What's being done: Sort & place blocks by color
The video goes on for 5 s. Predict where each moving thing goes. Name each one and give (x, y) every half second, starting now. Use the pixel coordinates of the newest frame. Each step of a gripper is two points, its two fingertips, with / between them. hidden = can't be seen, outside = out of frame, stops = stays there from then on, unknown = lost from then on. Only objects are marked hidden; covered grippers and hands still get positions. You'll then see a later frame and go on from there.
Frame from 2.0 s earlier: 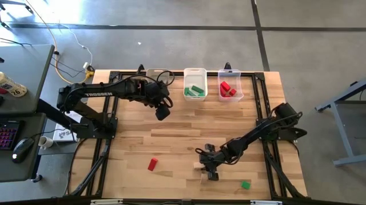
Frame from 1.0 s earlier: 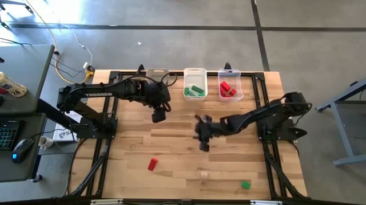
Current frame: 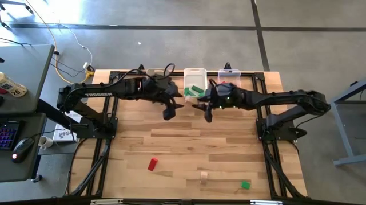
robot's left gripper: (183, 97)/(184, 106) (186, 93)/(187, 102) (187, 94)/(189, 102) (190, 92)/(192, 100) (191, 94)/(192, 98) (183, 92)/(184, 96) (163, 78)/(165, 82) (157, 76)/(160, 79) (159, 82)/(161, 84) (155, 83)/(160, 87) (154, 81)/(159, 86)
robot's right gripper: (192, 106)/(193, 102) (192, 102)/(192, 99) (192, 103)/(192, 99) (191, 100)/(191, 96) (191, 101)/(191, 97) (191, 100)/(192, 91) (193, 107)/(193, 99) (193, 108)/(193, 100) (193, 108)/(193, 100) (193, 109)/(193, 100) (193, 114)/(193, 105)

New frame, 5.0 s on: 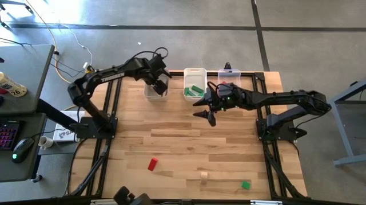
robot's left gripper: (154, 81)/(159, 86) (160, 89)/(165, 95) (164, 105)/(166, 113) (164, 112)/(166, 121) (164, 118)/(165, 126) (164, 118)/(165, 127) (164, 118)/(165, 127) (164, 118)/(165, 127) (156, 121)/(157, 130) (147, 126)/(147, 136) (139, 129)/(142, 138)
robot's right gripper: (193, 114)/(193, 105) (195, 125)/(195, 116) (205, 146)/(207, 139) (226, 165)/(230, 159) (241, 179)/(245, 172) (243, 187)/(247, 179) (244, 189)/(248, 182) (245, 187)/(249, 182) (235, 187)/(237, 184) (215, 175)/(217, 172) (195, 151)/(197, 148)

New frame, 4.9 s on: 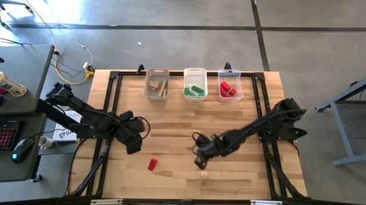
green cube: hidden (186, 118) (190, 89) hidden hidden hidden hidden (193, 89) (193, 89) (193, 90) (196, 92)
red block: (153, 165) (153, 165) (153, 165) (153, 165) (153, 165) (153, 165) hidden hidden hidden hidden (172, 130)
robot's left gripper: (140, 129)/(142, 138) (137, 131)/(141, 138) (142, 136)/(148, 141) (149, 145)/(155, 150) (152, 152)/(158, 156) (151, 159)/(157, 164) (150, 161)/(156, 165) (150, 161)/(157, 165) (153, 160)/(155, 162) (160, 151)/(163, 153) (169, 132)/(172, 134)
robot's right gripper: (198, 156)/(201, 153) (184, 122)/(186, 119) (190, 93)/(192, 90) (194, 88)/(196, 86) (193, 90)/(196, 86) (194, 88)/(197, 85) (196, 87)/(199, 84) (198, 94)/(201, 90) (198, 94)/(201, 90) (194, 95)/(196, 91) (196, 90)/(198, 85)

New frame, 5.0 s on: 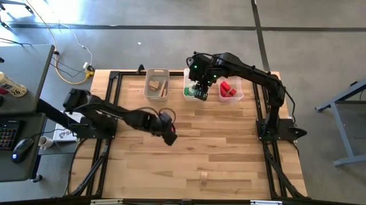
red block: (172, 130) (170, 114) (175, 103) (180, 95) (179, 90) (179, 88) (178, 86) (179, 86) (181, 87) (185, 88) hidden
robot's left gripper: (169, 132)/(172, 134) (169, 113)/(172, 115) (174, 101)/(176, 103) (180, 93)/(181, 96) (180, 87)/(180, 90) (181, 84)/(180, 87) (180, 85)/(180, 88) (181, 85)/(180, 88) (181, 84)/(180, 89) (179, 82)/(180, 90) (177, 83)/(179, 91)
robot's right gripper: (196, 90)/(198, 85) (208, 99)/(210, 94) (206, 101)/(208, 97) (199, 103)/(200, 98) (189, 98)/(190, 90) (184, 90)/(185, 83) (178, 92)/(179, 85) (174, 92)/(175, 85) (174, 92)/(175, 89) (180, 94)/(182, 92) (198, 94)/(200, 92)

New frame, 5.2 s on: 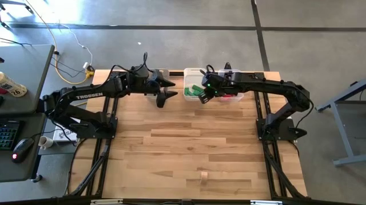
robot's left gripper: (175, 85)/(178, 93) (173, 84)/(176, 91) (172, 80)/(175, 88) (170, 78)/(174, 85) (170, 78)/(174, 86) (165, 79)/(169, 86) (159, 82)/(163, 89) (160, 84)/(164, 91) (160, 91)/(164, 98) (158, 97)/(161, 105) (158, 100)/(162, 107)
robot's right gripper: (206, 92)/(209, 90) (222, 84)/(225, 83) (226, 88)/(229, 87) (226, 89)/(229, 88) (224, 86)/(232, 85) (218, 94)/(226, 90) (206, 116)/(215, 114) (200, 137)/(209, 136) (191, 151)/(198, 150) (188, 157)/(194, 155) (188, 161)/(196, 158)

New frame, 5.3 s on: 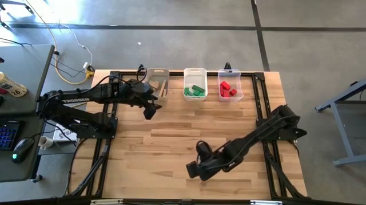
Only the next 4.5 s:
rounded wooden block: hidden hidden hidden hidden hidden hidden (189, 146) (185, 134) (177, 116) (173, 105)
robot's left gripper: (158, 99)/(162, 106) (158, 99)/(161, 106) (158, 99)/(161, 106) (158, 99)/(161, 106) (158, 99)/(161, 106) (159, 102)/(161, 109) (162, 105)/(163, 113) (167, 106)/(165, 115) (171, 102)/(169, 111) (172, 100)/(170, 109)
robot's right gripper: (191, 169)/(200, 166) (198, 176)/(208, 172) (201, 180)/(210, 176) (201, 181)/(210, 177) (203, 179)/(207, 177) (195, 172)/(199, 170) (190, 159)/(193, 156) (185, 139)/(188, 136) (178, 121)/(180, 118) (173, 110)/(174, 107)

